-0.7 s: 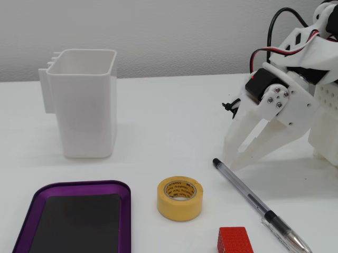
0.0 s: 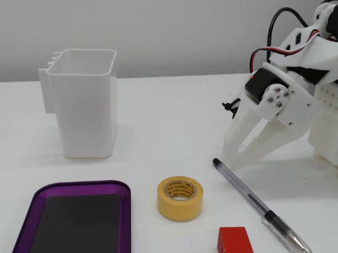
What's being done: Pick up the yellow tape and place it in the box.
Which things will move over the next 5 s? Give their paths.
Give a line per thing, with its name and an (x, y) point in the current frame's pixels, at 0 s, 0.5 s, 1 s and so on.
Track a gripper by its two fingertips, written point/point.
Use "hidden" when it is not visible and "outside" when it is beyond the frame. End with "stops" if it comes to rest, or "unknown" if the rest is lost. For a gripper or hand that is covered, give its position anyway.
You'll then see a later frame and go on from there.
yellow tape roll: (180, 198) (180, 198) (180, 198) (180, 198) (181, 199) (181, 201) (182, 203) (182, 203) (187, 203) (195, 202) (139, 152)
white robot gripper: (225, 164)/(232, 169) (228, 157)/(235, 162) (224, 152)/(234, 157) (196, 154)/(221, 159) (183, 159)/(215, 163) (180, 167)/(213, 168) (178, 174)/(212, 173) (182, 190)/(216, 186) (192, 198)/(218, 195) (205, 201)/(219, 200) (152, 157)/(164, 161)

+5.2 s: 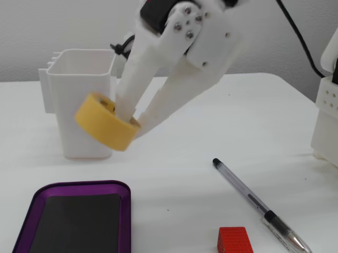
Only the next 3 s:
yellow tape roll: (108, 122) (95, 193) (71, 234) stops
white robot gripper: (122, 129)/(133, 138) (108, 195)/(123, 198) (102, 158)/(141, 165) (158, 27)/(195, 53) (201, 117)/(229, 135) (230, 163)/(245, 173) (238, 170)/(246, 176)

